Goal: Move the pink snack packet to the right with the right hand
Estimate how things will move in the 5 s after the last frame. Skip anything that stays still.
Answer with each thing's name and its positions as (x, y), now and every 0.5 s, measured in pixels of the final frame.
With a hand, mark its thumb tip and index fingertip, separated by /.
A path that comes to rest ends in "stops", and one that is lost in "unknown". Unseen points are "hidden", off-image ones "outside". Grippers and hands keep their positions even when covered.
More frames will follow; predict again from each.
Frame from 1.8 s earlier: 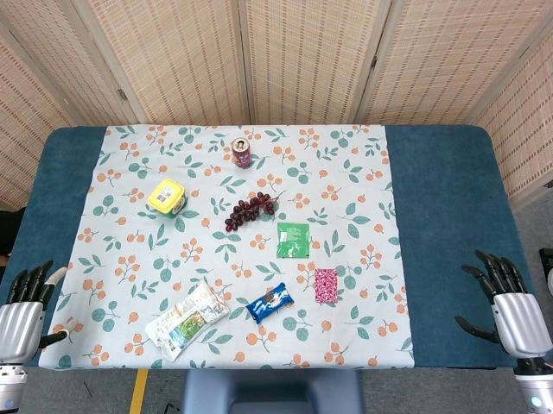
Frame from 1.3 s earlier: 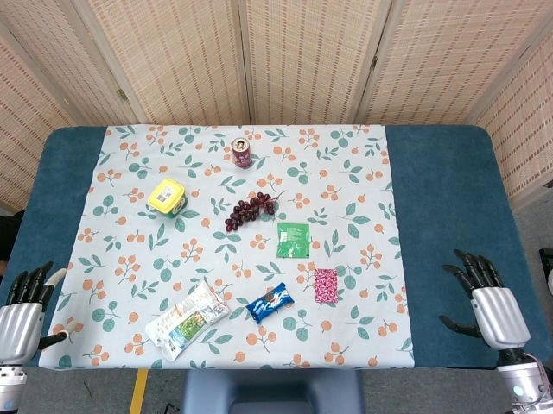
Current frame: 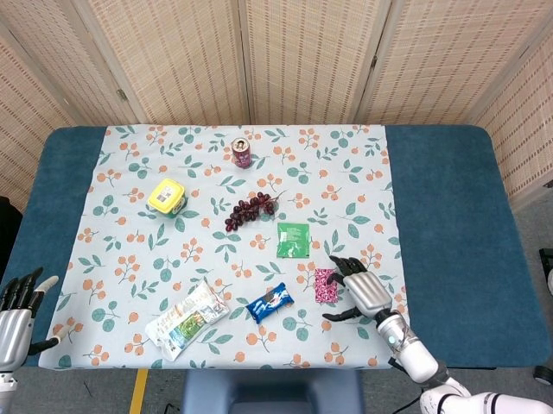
pink patterned packet: (326, 285) (326, 285) (340, 286) (363, 286) hidden (363, 286) stops
pink patterned packet: hidden hidden (329, 285) (335, 285) (335, 285) (335, 285) (335, 285) (336, 283) (336, 275) (336, 264) (335, 255)
right hand: (323, 316)/(328, 283) (316, 315)/(321, 284) (330, 315)/(336, 284) (351, 316)/(359, 285) (337, 319)/(344, 287) (339, 315)/(341, 282) (342, 307)/(341, 274) (338, 302)/(337, 268) (337, 293)/(336, 259) (337, 282)/(337, 249) (338, 272)/(340, 240)

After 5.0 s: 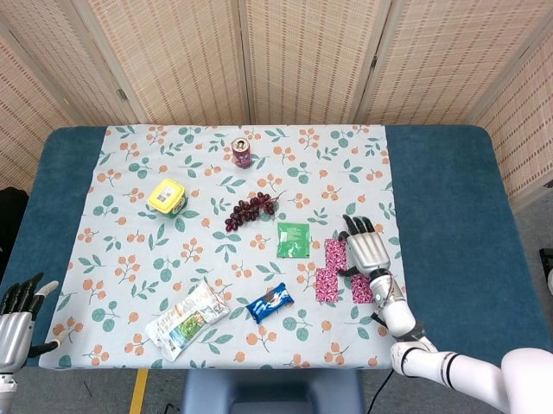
pink patterned packet: (327, 285) (327, 285) (327, 285) (327, 285) (327, 285) (326, 285) (324, 287) (322, 288) (322, 288) (326, 285) (346, 283)
right hand: (338, 272)/(340, 240) (335, 269)/(336, 238) (332, 284)/(330, 252) (329, 303)/(325, 268) (326, 302)/(324, 268) (325, 303)/(323, 268) (323, 304)/(322, 270) (321, 306)/(320, 271) (320, 306)/(321, 271) (324, 304)/(326, 268) (344, 301)/(346, 265)

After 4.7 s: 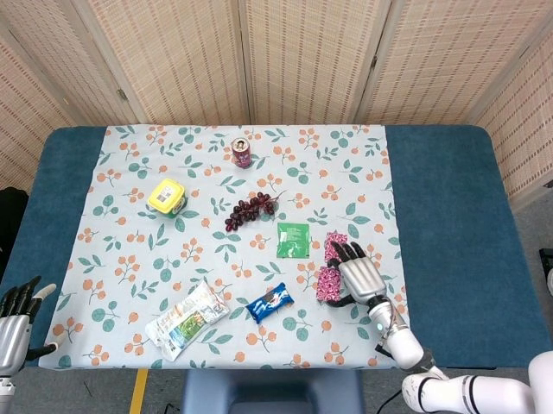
pink patterned packet: (328, 284) (356, 283) (359, 285) stops
right hand: (327, 302)/(328, 267) (355, 301)/(355, 265) (359, 304)/(356, 268) (360, 303)/(358, 268) (362, 303)/(358, 267) (353, 289)/(353, 251) (338, 273)/(341, 237) (331, 266)/(335, 231) stops

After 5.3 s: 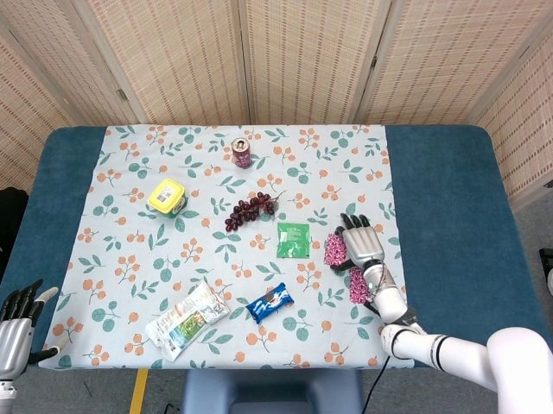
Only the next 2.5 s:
pink patterned packet: (335, 250) (344, 256) (363, 280) (361, 284) stops
right hand: (330, 267)/(336, 234) (338, 273)/(343, 239) (361, 299)/(363, 262) (359, 302)/(359, 266) (359, 304)/(357, 267) (376, 295)/(377, 253)

